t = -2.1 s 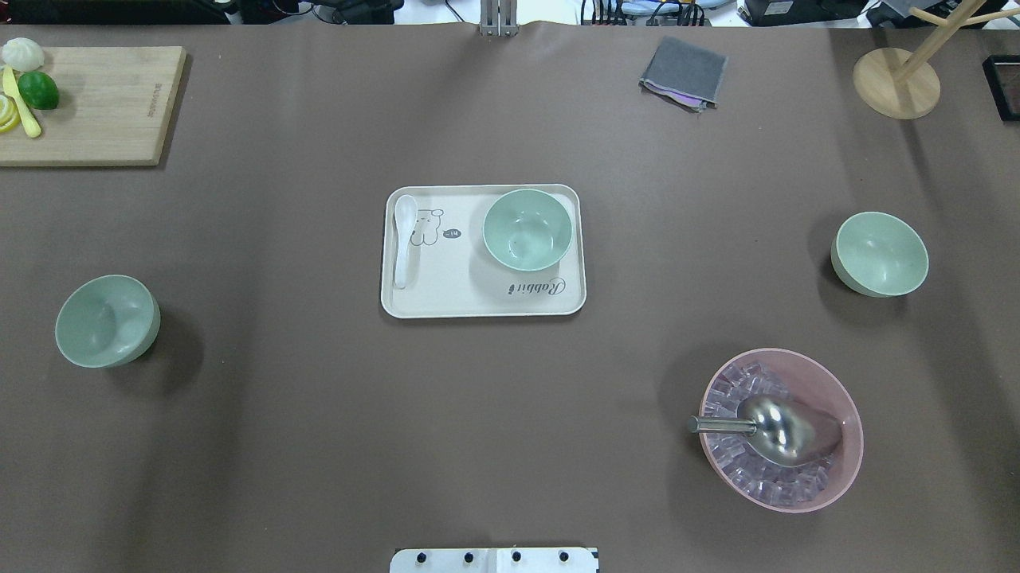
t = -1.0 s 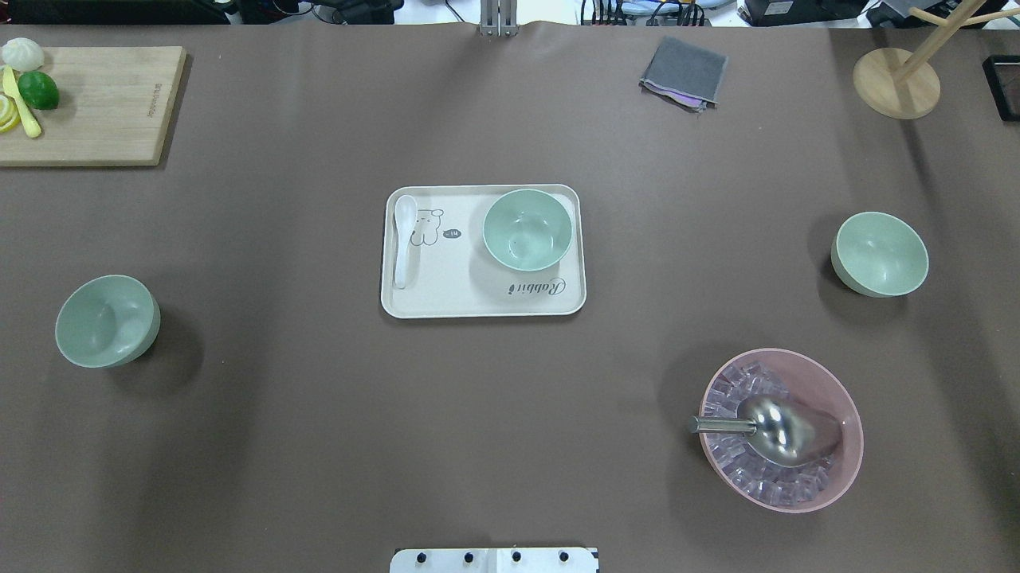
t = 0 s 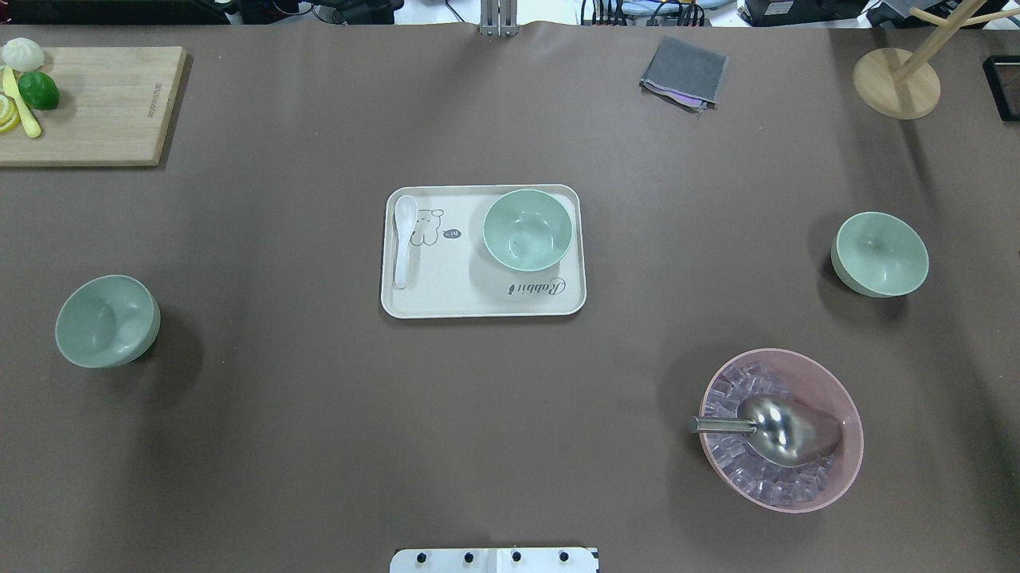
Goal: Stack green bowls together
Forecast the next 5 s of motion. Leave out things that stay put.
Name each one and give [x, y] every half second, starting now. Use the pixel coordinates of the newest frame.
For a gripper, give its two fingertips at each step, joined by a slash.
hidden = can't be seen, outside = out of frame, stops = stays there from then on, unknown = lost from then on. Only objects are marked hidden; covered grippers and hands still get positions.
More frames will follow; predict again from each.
green bowl: [107, 322] [107, 322] [107, 322] [107, 322] [110, 321] [118, 318] [126, 316] [187, 304] [290, 284] [391, 264] [489, 244]
robot's left gripper: outside outside/[34, 279] [31, 300]/[79, 309] [52, 310]/[80, 315] [65, 314]/[78, 317] [70, 315]/[74, 316] [81, 311]/[83, 311] [134, 285]/[136, 286] [272, 268]/[275, 268] [392, 272]/[395, 271] [467, 239]/[470, 239]
robot's right gripper: outside [992, 273]/outside [989, 277]/outside stops

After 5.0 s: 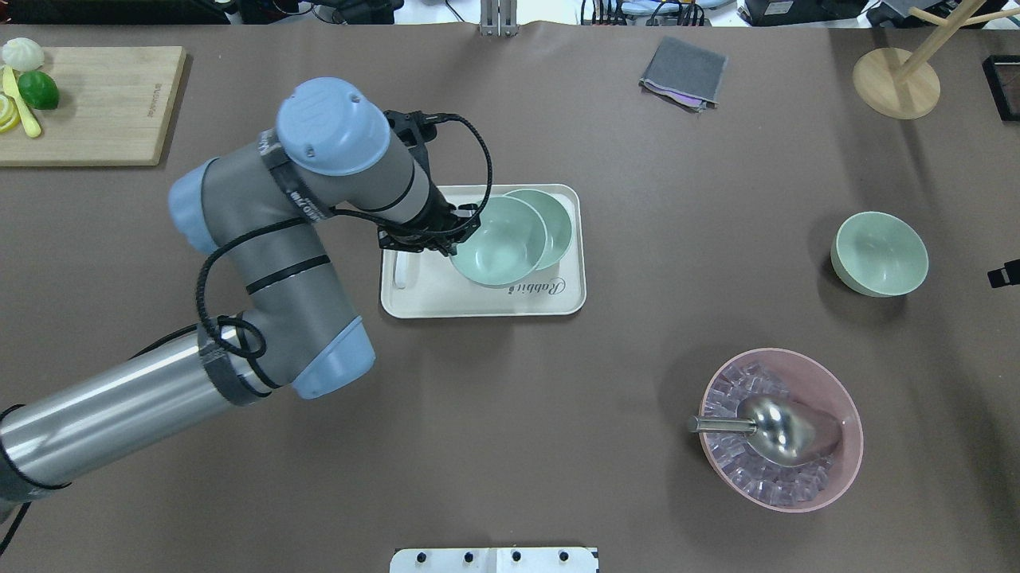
green bowl: [497, 242] [529, 229] stops
robot's left gripper: [471, 238]/[474, 237] [487, 235]/[489, 234] [489, 235]/[492, 234] [489, 235]/[491, 235] [485, 233]/[488, 233] [484, 233]/[487, 232] [480, 233]/[490, 232] [460, 229]/[501, 222] [318, 221]/[385, 223] [42, 177]/[114, 199] outside

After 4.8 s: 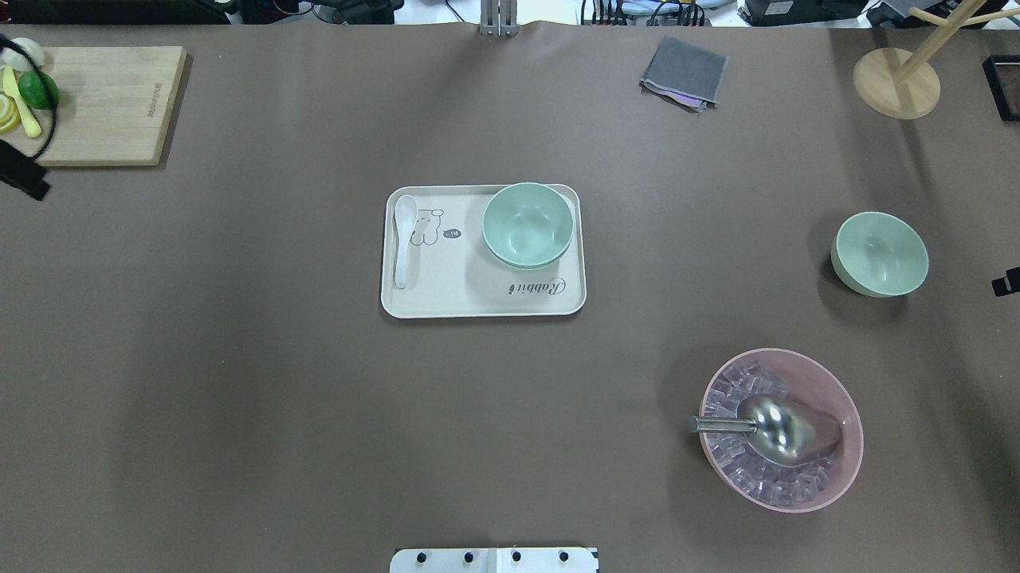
green bowl: [880, 255] [880, 255] [880, 255] [880, 255] [880, 255] [879, 257] [876, 261] [852, 247] [814, 215] [688, 202] [571, 195]
robot's right gripper: [992, 290]/outside [937, 242]/[986, 239] [899, 246]/[940, 245] [905, 264]/[936, 263] [914, 267]/[928, 267] [916, 267]/[927, 267] [915, 266]/[922, 265] [899, 253]/[902, 253] [865, 218]/[868, 218] [738, 201]/[741, 202] [616, 203]/[619, 203]

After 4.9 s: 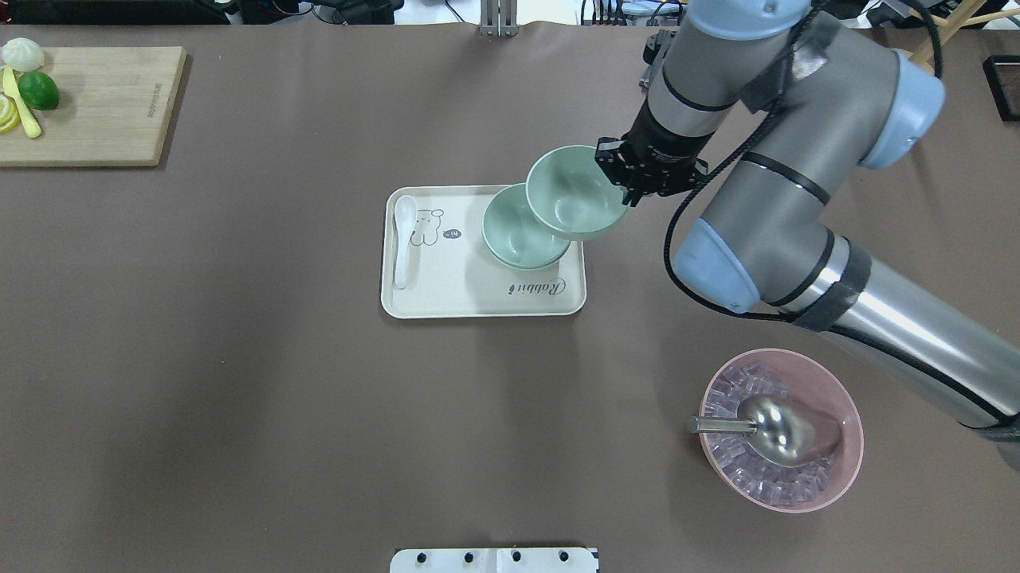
green bowl: [577, 193] [548, 203] [527, 212] [525, 217] stops
robot's right gripper: [634, 202]/[636, 203] [582, 210]/[584, 211] [570, 224]/[572, 224] [570, 228]/[572, 229] [572, 229]/[574, 230] [573, 231]/[576, 232] [572, 232]/[575, 233] [572, 232]/[575, 232] [572, 232]/[574, 233] [569, 234]/[571, 234] [556, 230]/[575, 234]

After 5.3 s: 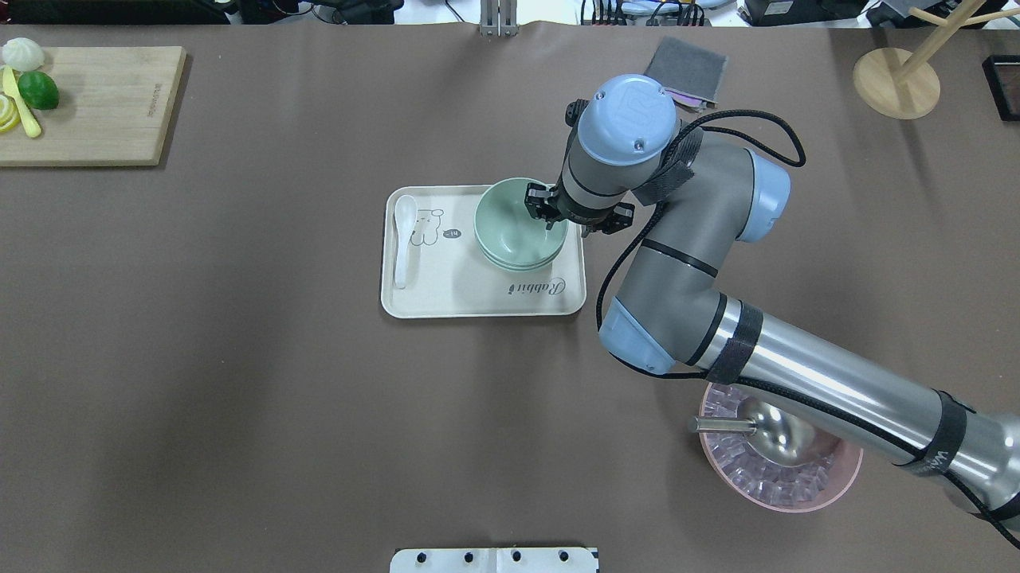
robot's right gripper: [546, 217]/[593, 226] [595, 190]/[654, 197] [739, 162]/[799, 160] [962, 194]/outside outside outside outside outside outside outside outside

